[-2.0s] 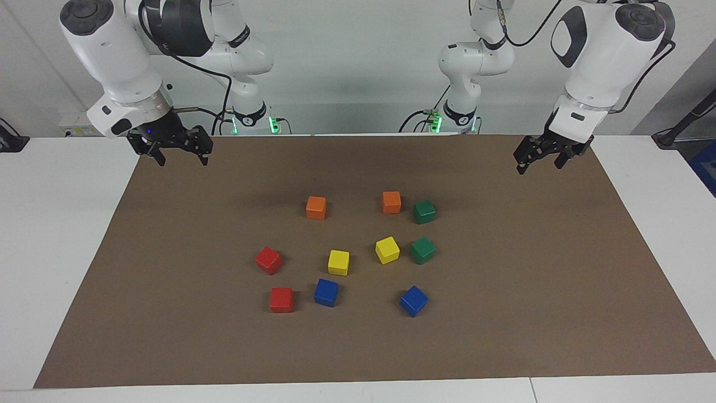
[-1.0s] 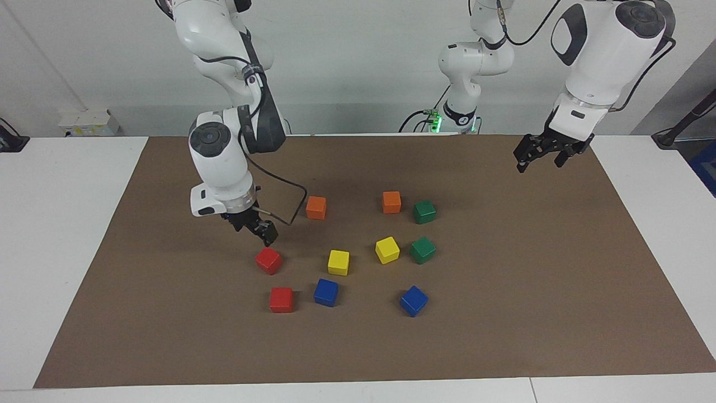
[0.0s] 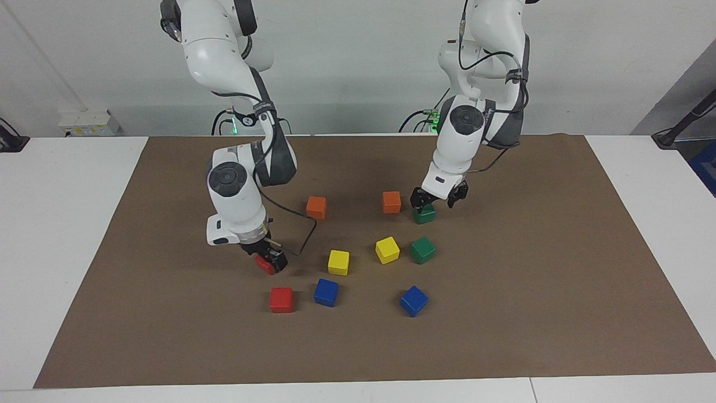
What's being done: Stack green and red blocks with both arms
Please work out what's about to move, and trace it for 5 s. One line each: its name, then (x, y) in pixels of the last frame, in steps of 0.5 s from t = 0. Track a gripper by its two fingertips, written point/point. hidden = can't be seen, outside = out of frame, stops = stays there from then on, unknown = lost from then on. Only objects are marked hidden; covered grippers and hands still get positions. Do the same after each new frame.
red block: (267, 262) (267, 262) (262, 261) (248, 258) (214, 250) (188, 251) (187, 256) stops
green block: (424, 212) (424, 212) (444, 213) (490, 217) (525, 222) (529, 228) (524, 231) stops
robot's left gripper: (419, 214)/(447, 208) (415, 213)/(442, 208) (415, 216)/(430, 212) (470, 216)/(487, 213) (520, 225)/(536, 224) (515, 229)/(531, 228) (512, 229)/(531, 228) (493, 232)/(522, 222) (422, 263)/(447, 245) (415, 265)/(438, 248) (412, 260)/(434, 245)
robot's right gripper: (253, 254)/(277, 270) (258, 258)/(282, 274) (262, 265)/(276, 274) (253, 264)/(269, 271) (182, 251)/(201, 252) (177, 259)/(195, 261) (174, 262)/(201, 264) (190, 259)/(226, 261) (254, 281)/(288, 286) (261, 296)/(295, 300) (266, 301)/(296, 305)

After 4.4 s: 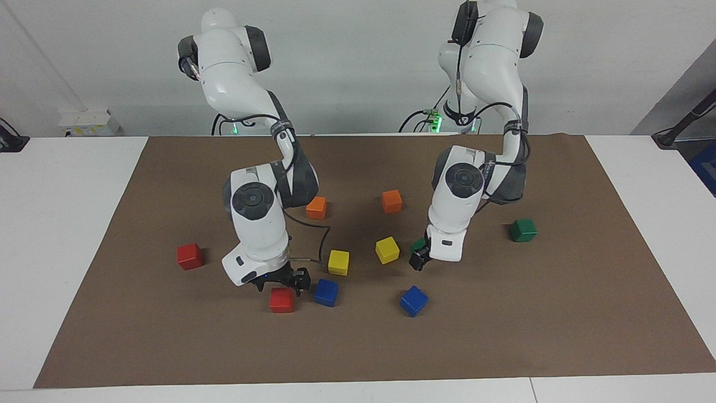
red block: (281, 300) (281, 300) (281, 300) (280, 299) (221, 269) (181, 249) stops
green block: (423, 250) (423, 250) (424, 249) (433, 243) (495, 225) (538, 213) (535, 218) stops
robot's left gripper: (419, 268)/(442, 251) (412, 261)/(435, 245) (417, 257)/(430, 247) (476, 227)/(492, 220) (537, 209)/(554, 207) (527, 214)/(544, 213) (523, 218)/(540, 217) stops
robot's right gripper: (262, 291)/(296, 296) (264, 300)/(297, 304) (273, 303)/(292, 305) (243, 289)/(263, 291) (180, 262)/(201, 259) (175, 256)/(195, 253) (178, 259)/(198, 255) (177, 257)/(200, 253) (171, 255)/(205, 249) (163, 245)/(199, 238) (159, 191)/(199, 185)

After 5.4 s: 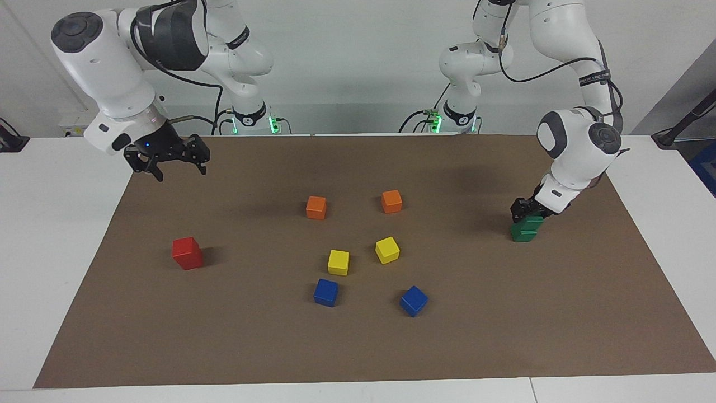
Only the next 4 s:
robot's left gripper: (516, 219)/(544, 217) (526, 205)/(556, 203) (540, 163)/(575, 161) (534, 160)/(570, 159) (528, 165)/(563, 165) (523, 166)/(558, 166) (521, 164)/(556, 164) (528, 159)/(563, 158) (525, 158)/(562, 157)

